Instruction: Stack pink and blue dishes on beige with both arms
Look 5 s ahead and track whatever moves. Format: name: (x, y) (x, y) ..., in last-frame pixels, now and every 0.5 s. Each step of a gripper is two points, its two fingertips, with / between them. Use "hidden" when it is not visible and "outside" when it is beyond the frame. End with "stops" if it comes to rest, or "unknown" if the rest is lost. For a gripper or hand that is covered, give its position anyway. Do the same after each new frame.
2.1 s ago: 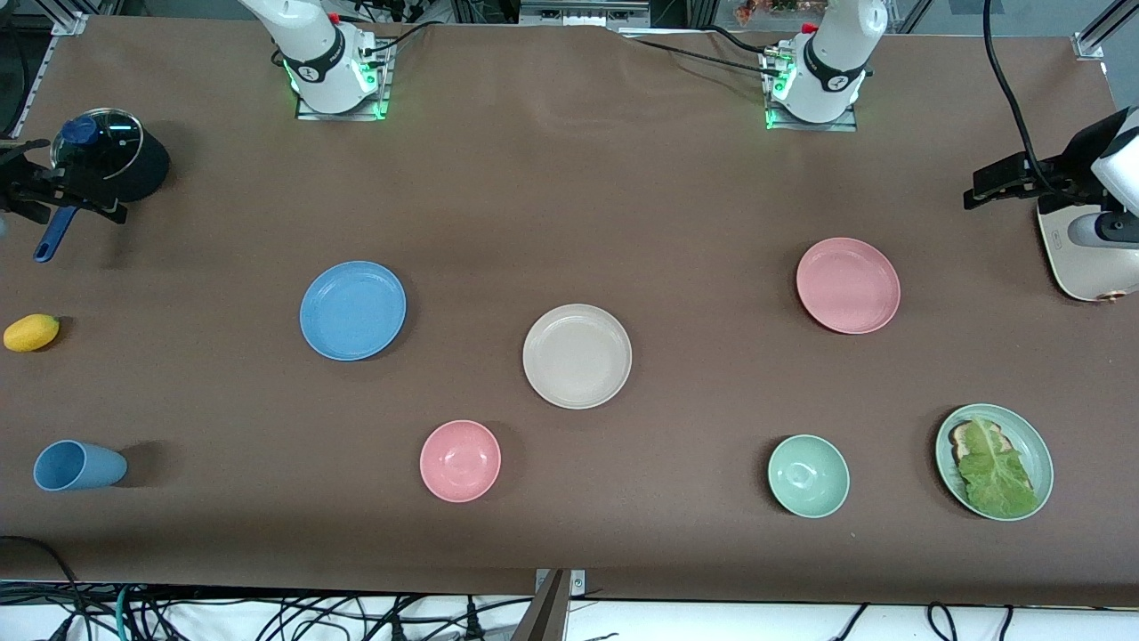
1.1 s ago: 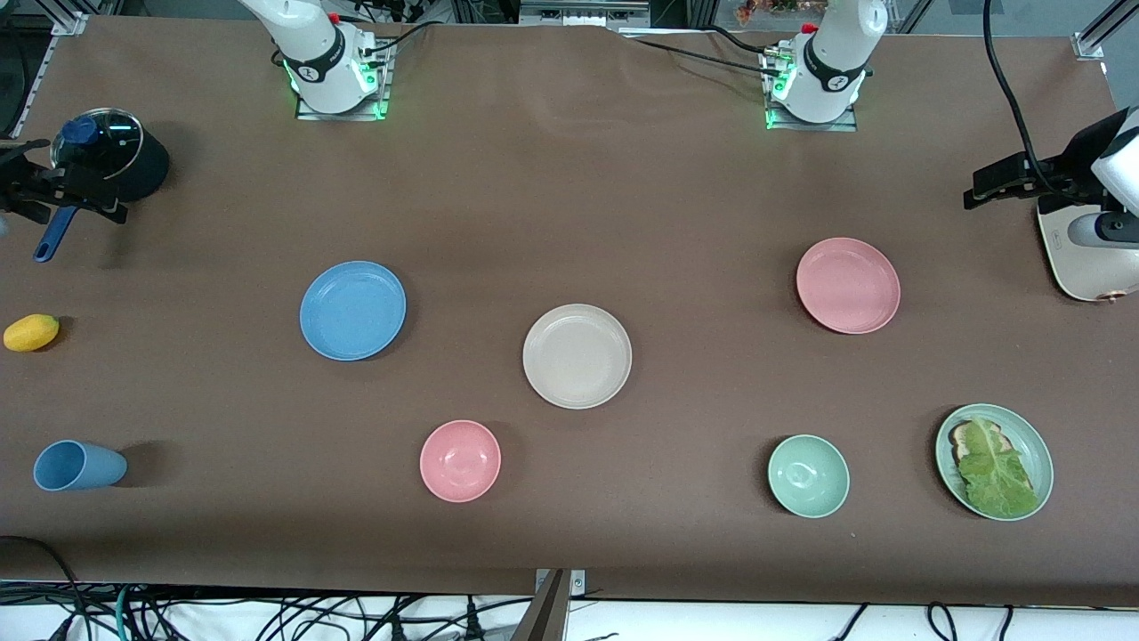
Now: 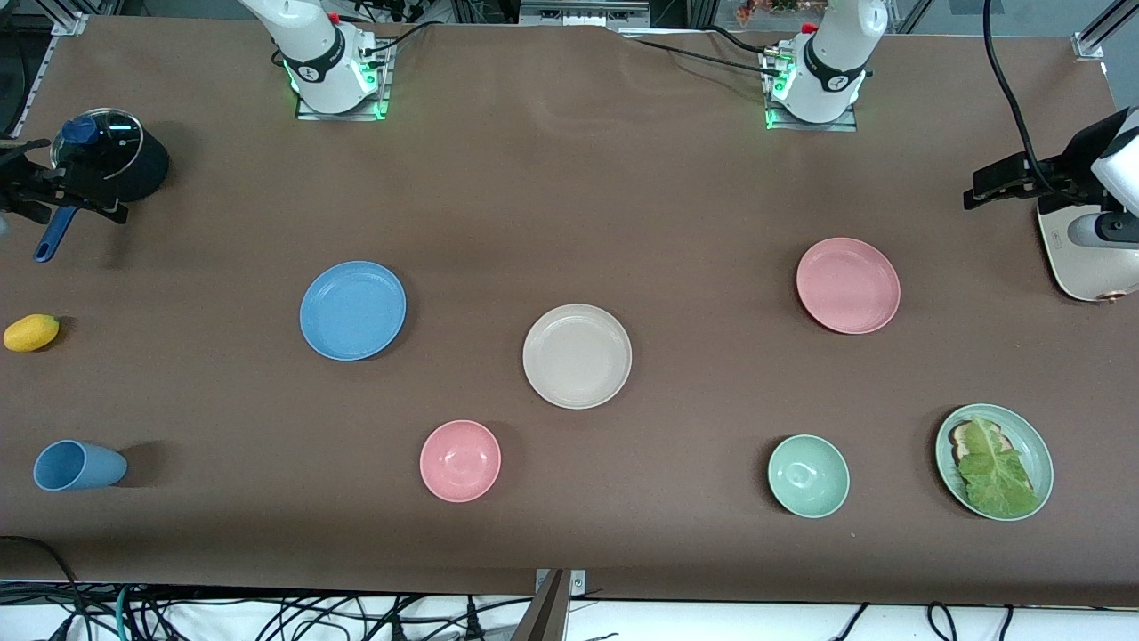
robot's left gripper: (967, 201)/(1036, 205) (967, 201)/(1036, 205) (967, 201)/(1036, 205) (965, 203)/(1034, 208) (965, 204)/(1033, 208) (961, 213)/(1027, 217) (930, 261)/(990, 264) (881, 313)/(936, 317) (862, 338)/(913, 340) (869, 354)/(918, 359) (894, 302)/(939, 311)

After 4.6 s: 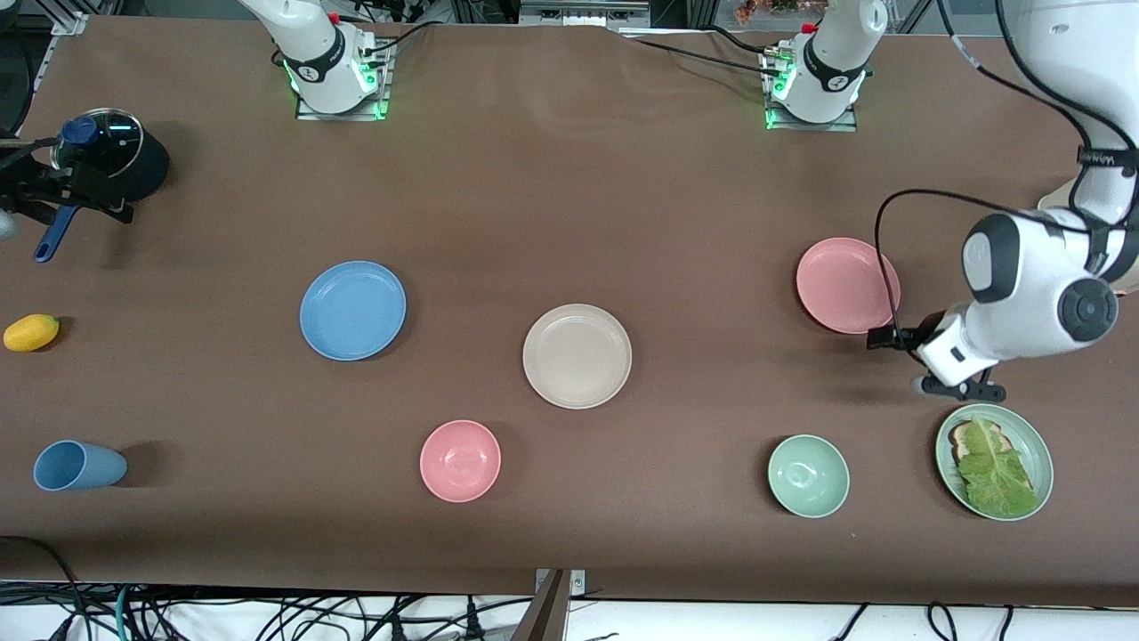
pink plate: (847, 285) (847, 285) (847, 285) (847, 285) (847, 285) (843, 285) (849, 288) (860, 293) (870, 297) (814, 310) (741, 321)
robot's left gripper: (871, 342)/(920, 348) (896, 298)/(940, 307) (888, 290)/(928, 301) (883, 285)/(919, 294) (872, 284)/(906, 290) (878, 287)/(892, 289) (886, 288)/(888, 288) (896, 293)/(898, 294) (922, 299)/(924, 300) (873, 312)/(876, 312) (793, 321)/(795, 321)

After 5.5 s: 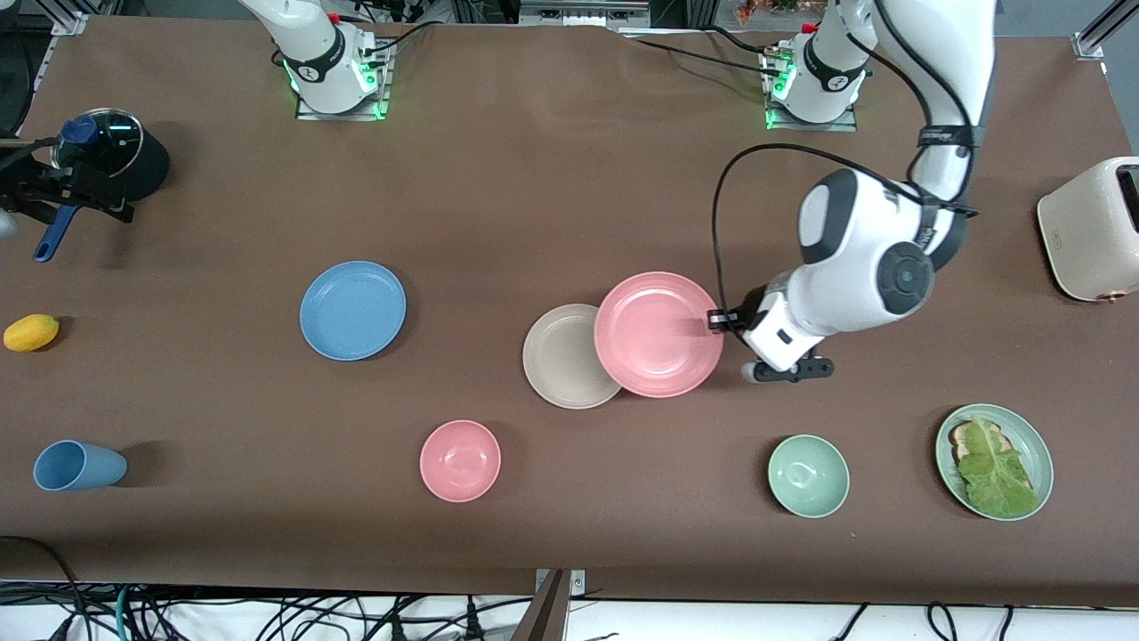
pink plate: (658, 333) (614, 341) (588, 342) (579, 342) (580, 346) (579, 352) stops
robot's left gripper: (714, 326)/(716, 326) (666, 332)/(668, 332) (632, 328)/(635, 327) (626, 329)/(629, 328) (628, 332)/(630, 332) (627, 337)/(639, 335) (625, 344)/(665, 336) (658, 348)/(708, 342) (725, 357)/(776, 357) (809, 365)/(859, 365) (866, 365)/(915, 364)
robot's right gripper: (56, 218)/(127, 217) (56, 218)/(127, 217) (57, 218)/(127, 217) (57, 218)/(127, 217) (57, 218)/(127, 217) (57, 218)/(127, 217) (57, 218)/(127, 217) (57, 218)/(127, 217) (57, 217)/(128, 216) (65, 209)/(134, 208) (145, 251)/(206, 247)

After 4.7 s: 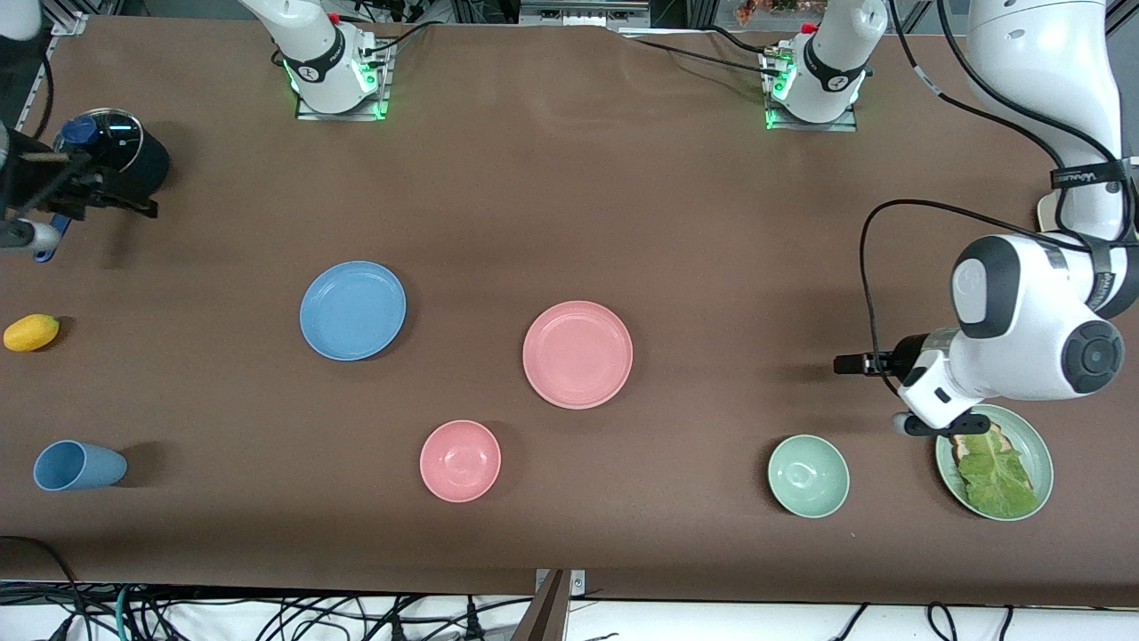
blue plate: (352, 310) (352, 310) (352, 310) (352, 310) (352, 310) (352, 310) (352, 313) (375, 319) (479, 331) (520, 338) (558, 345)
robot's left gripper: (837, 365)/(886, 364) (886, 361)/(935, 360) (921, 324)/(976, 326) (957, 271)/(1015, 277) (947, 234)/(1011, 245) (1004, 181)/(1073, 191) (986, 170)/(1057, 174) (979, 159)/(1053, 163) stops
robot's right gripper: (85, 214)/(152, 212) (173, 273)/(231, 270) (242, 296)/(289, 295) (276, 310)/(315, 312) (283, 309)/(313, 312) (294, 307)/(311, 308) (306, 305)/(308, 305) (322, 306)/(324, 306) (426, 307)/(428, 307) (497, 329)/(499, 330) (528, 328)/(530, 329)

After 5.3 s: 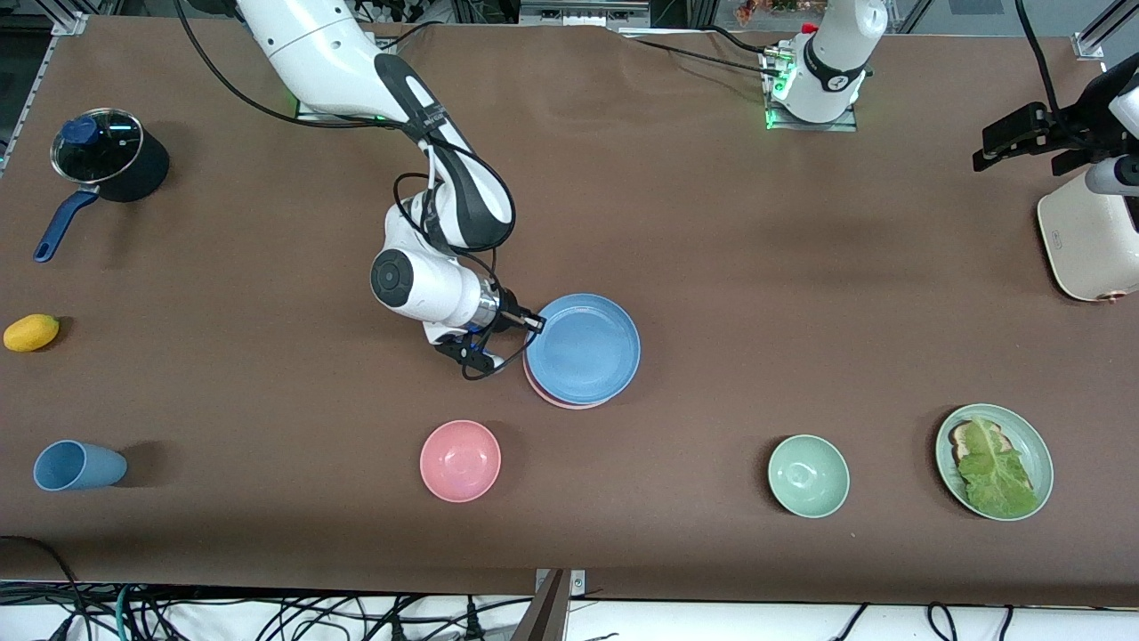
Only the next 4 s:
robot's right gripper: (536, 323)/(538, 324) (530, 324)/(532, 325) (509, 326)/(530, 334) (424, 313)/(474, 319) (246, 282)/(307, 285) (109, 235)/(177, 239) (103, 195)/(172, 200) (97, 202)/(166, 208) (93, 203)/(162, 209)

